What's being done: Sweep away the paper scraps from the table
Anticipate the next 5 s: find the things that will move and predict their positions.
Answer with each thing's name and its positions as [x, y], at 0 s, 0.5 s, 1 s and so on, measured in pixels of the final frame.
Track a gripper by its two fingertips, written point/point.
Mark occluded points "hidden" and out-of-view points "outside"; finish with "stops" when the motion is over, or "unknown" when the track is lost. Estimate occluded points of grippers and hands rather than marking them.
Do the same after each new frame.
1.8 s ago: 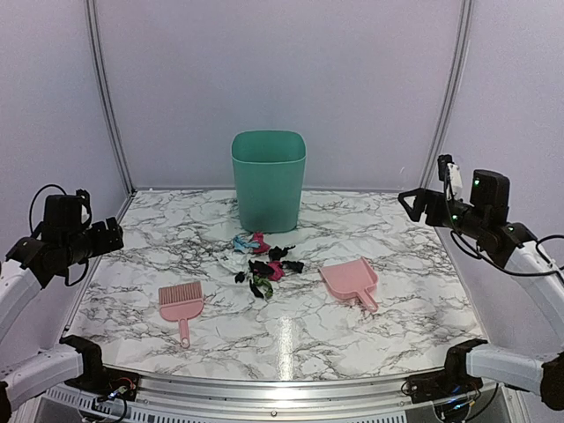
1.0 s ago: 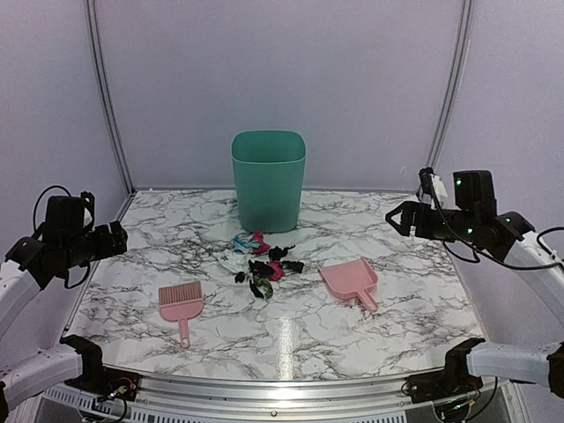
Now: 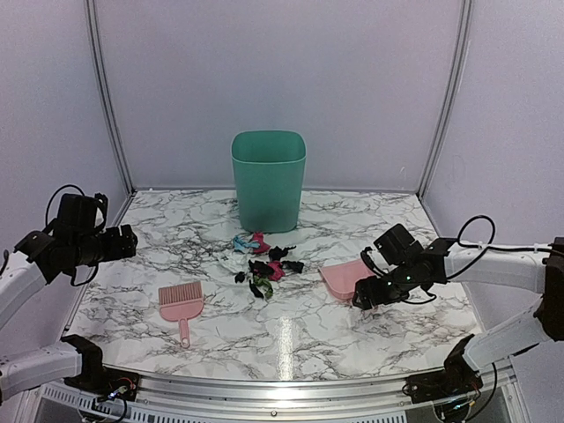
pink hand brush: [182, 308] [182, 308] [182, 308] [183, 307] [189, 305] [220, 271] [253, 248] [277, 254] [287, 251] [291, 240] [294, 228]
robot's left gripper: [105, 246]/[136, 239] [131, 264]/[159, 259] [153, 313]/[177, 309] [174, 329]/[191, 327] [185, 324]/[192, 323] [192, 294]/[199, 295] [236, 277]/[243, 281] [251, 278]/[257, 284] [262, 275]/[267, 281] [264, 278]/[269, 284] [239, 251]/[262, 277]
robot's right gripper: [353, 302]/[378, 297] [346, 271]/[379, 264] [346, 256]/[379, 253] [352, 259]/[384, 257] [346, 260]/[377, 259] [313, 254]/[338, 252] [282, 265]/[298, 269] [288, 262]/[302, 269] [292, 259]/[299, 268] [295, 270]/[295, 270] [292, 269]/[292, 269]

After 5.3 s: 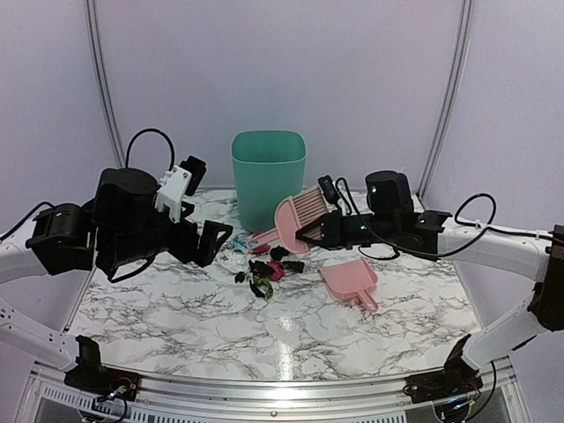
pink hand brush: [297, 220] [299, 191] [288, 176] [266, 185] [263, 183] [263, 184] [237, 190] [207, 213] [188, 248] [172, 242] [171, 243]
robot's left gripper: [194, 210]/[232, 231] [170, 199]/[198, 194] [217, 195]/[220, 188] [218, 190]/[217, 185] [220, 194]/[220, 190] [222, 194]/[222, 194] [208, 200]/[208, 199] [170, 218]/[171, 218] [165, 252]/[167, 252] [147, 249]/[148, 249] [147, 250]/[149, 250]
robot's right gripper: [298, 234]/[298, 234] [302, 199]/[302, 199] [289, 190]/[289, 190] [268, 199]/[268, 199] [266, 198]/[266, 198] [265, 198]/[265, 198] [268, 207]/[279, 206] [328, 246]/[354, 240] [356, 302]/[383, 294] [359, 308]/[377, 303] [350, 310]/[363, 306]

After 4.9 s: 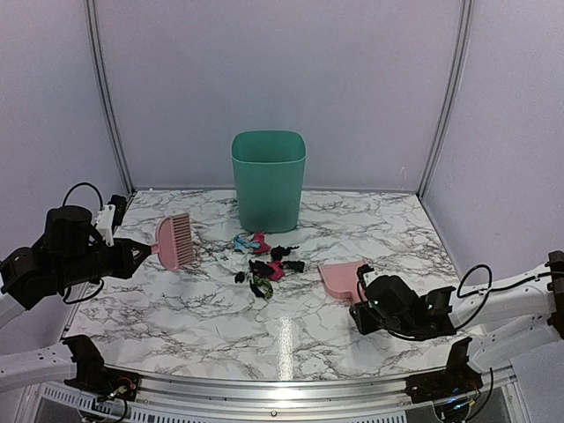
pink hand brush: [171, 243] [170, 242] [170, 242] [170, 242] [173, 244] [178, 248] [227, 250] [246, 259] [253, 276] [242, 253] [242, 257]
pink dustpan: [346, 283] [345, 282] [345, 282] [345, 282] [345, 281] [345, 278] [337, 275] [318, 298] [298, 297] [305, 301] [308, 301]
green and black paper scrap: [261, 287] [261, 287] [261, 287] [261, 287] [261, 287] [261, 287] [261, 287] [260, 290] [255, 315] stops
small magenta paper scrap: [275, 277] [275, 277] [275, 277] [275, 277] [275, 277] [275, 277] [275, 277] [275, 277] [277, 276] [297, 282] [301, 279]
crumpled black paper scrap: [263, 270] [263, 270] [263, 270] [263, 270] [263, 270] [263, 270] [263, 270] [263, 271] [274, 289] [291, 286] hidden
robot's left gripper: [147, 250]/[149, 250] [147, 249]/[148, 249] [146, 249]/[148, 249] [147, 249]/[148, 249] [147, 249]/[148, 249] [155, 252]/[156, 252] [216, 247]/[217, 247] [231, 258]/[232, 258] [237, 274]/[239, 274] [223, 247]/[224, 247] [231, 258]/[232, 259]
robot's right gripper: [351, 310]/[364, 306] [352, 303]/[366, 301] [353, 299]/[365, 297] [354, 297]/[363, 296] [355, 298]/[363, 297] [356, 294]/[362, 293] [353, 292]/[359, 290] [337, 308]/[342, 305] [319, 309]/[323, 305] [332, 308]/[336, 304] [330, 309]/[334, 304]

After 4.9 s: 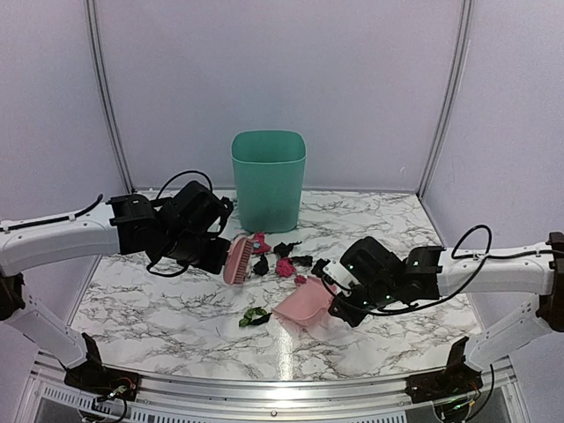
pink hand brush: [235, 260] [262, 250] [270, 242] [265, 252] [262, 247] [270, 247] [340, 275] [412, 315] [394, 319] [314, 298] [310, 283]
pink dustpan: [308, 302] [311, 295] [329, 268] [369, 290] [325, 283] [297, 268] [367, 215] [407, 192] [402, 209] [380, 224] [378, 248]
small magenta paper scrap: [300, 279] [301, 279] hidden [313, 280] hidden hidden hidden hidden hidden hidden hidden
crumpled black paper scrap: hidden hidden [362, 291] hidden hidden [365, 311] [384, 313] [442, 319] [472, 325] stops
robot's left gripper: [223, 257]/[224, 258] [250, 245]/[252, 246] [257, 238]/[258, 238] [253, 248]/[255, 249] [246, 250]/[247, 251] [244, 237]/[246, 237] [313, 259]/[314, 259] [398, 309]/[400, 309] [373, 309]/[374, 309] [297, 293]/[299, 293] [297, 274]/[298, 275]
robot's right gripper: [331, 311]/[335, 306] [334, 301]/[338, 297] [351, 276]/[357, 273] [386, 294]/[392, 292] [333, 319]/[338, 319] [320, 259]/[325, 259] [388, 205]/[395, 205] [421, 200]/[427, 201] [415, 212]/[422, 213] [396, 223]/[402, 223] [404, 227]/[411, 227]

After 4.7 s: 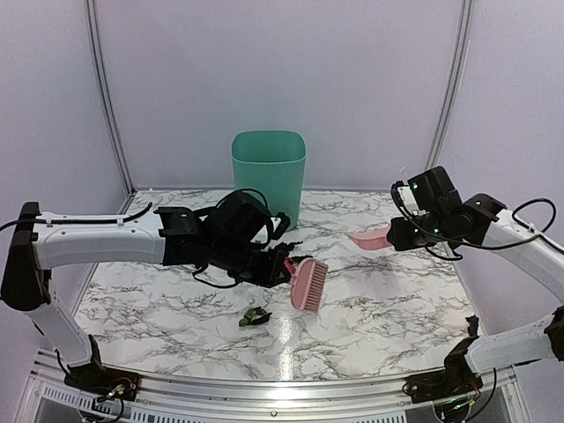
pink hand brush: [305, 284] [315, 283] [306, 284] [294, 286] [284, 289] [274, 290] [265, 287] [255, 278] [238, 268] [232, 262] [236, 259]
pink dustpan: [374, 239] [381, 257] [420, 265] [471, 262] [481, 301] [468, 316] [443, 309] [392, 293] [333, 269] [343, 245] [364, 269]
small magenta paper scrap: hidden hidden hidden [313, 280] [313, 280] [313, 280] [313, 280] [311, 281] [306, 282] [301, 282] [301, 282]
crumpled black paper scrap: [472, 325] [472, 325] [472, 325] [472, 325] [472, 325] hidden hidden [405, 301] [362, 282] [360, 280] hidden
robot's left gripper: [286, 278]/[288, 278] [308, 270]/[309, 270] [284, 278]/[286, 279] [268, 283]/[270, 283] [260, 282]/[262, 283] [243, 288]/[244, 289] [241, 284]/[242, 285] [235, 279]/[236, 279] [210, 266]/[211, 266] [209, 263]/[211, 263] [217, 259]/[218, 260]
robot's right gripper: [390, 236]/[395, 235] [403, 231]/[409, 231] [430, 258]/[437, 259] [468, 261]/[473, 267] [484, 287]/[484, 294] [456, 302]/[457, 308] [419, 301]/[421, 307] [360, 291]/[364, 297] [292, 274]/[296, 279] [340, 257]/[346, 260] [377, 298]/[383, 298]

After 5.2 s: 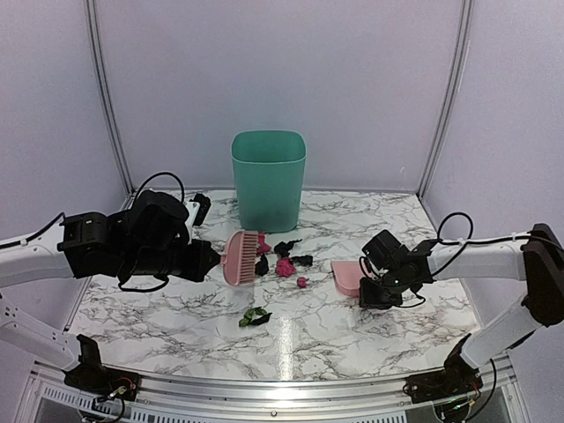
pink hand brush: [236, 258] [231, 252] [229, 256] [235, 260] [253, 265] [267, 268] [272, 224] [278, 226] [283, 241] [292, 250] [289, 240]
pink dustpan: [354, 278] [277, 288] [308, 294] [326, 304] [307, 310] [295, 299] [313, 293] [316, 293] [308, 283] [310, 278] [313, 278]
large magenta paper scrap: [285, 267] [269, 268] [268, 269] [269, 270] [269, 270] hidden [269, 270] [269, 270] [270, 269] stops
small magenta paper scrap: [301, 282] hidden hidden [262, 294] [262, 294] hidden [273, 293] stops
crumpled black paper scrap: hidden hidden hidden [298, 290] [295, 285] [288, 276] [287, 275] [288, 275] [292, 270] [303, 279] [311, 281]
twisted black paper scrap: [285, 249] [283, 248] [283, 248] [283, 248] [283, 248] [283, 248] [285, 248] [285, 248] [296, 255] [313, 267] [319, 273]
oblong black paper scrap: [301, 261] [296, 262] [296, 262] [297, 261] [299, 259] [301, 256] [301, 256] [302, 256] [304, 256] [318, 265] [324, 274]
robot's left gripper: [216, 259]/[218, 259] [211, 254]/[213, 254] [206, 254]/[208, 255] [219, 254]/[221, 254] [238, 259]/[239, 260] [252, 263]/[253, 263] [257, 215]/[259, 216] [270, 222]/[271, 223] [274, 236]/[275, 237] [283, 247]/[284, 248] [274, 226]/[275, 227]
robot's right gripper: [361, 304]/[366, 304] [288, 314]/[292, 314] [326, 299]/[331, 297] [358, 334]/[362, 331] [336, 330]/[341, 326] [325, 313]/[329, 309] [339, 312]/[344, 309] [342, 312]/[346, 309] [331, 301]/[336, 299] [333, 292]/[337, 290] [339, 296]/[344, 294]

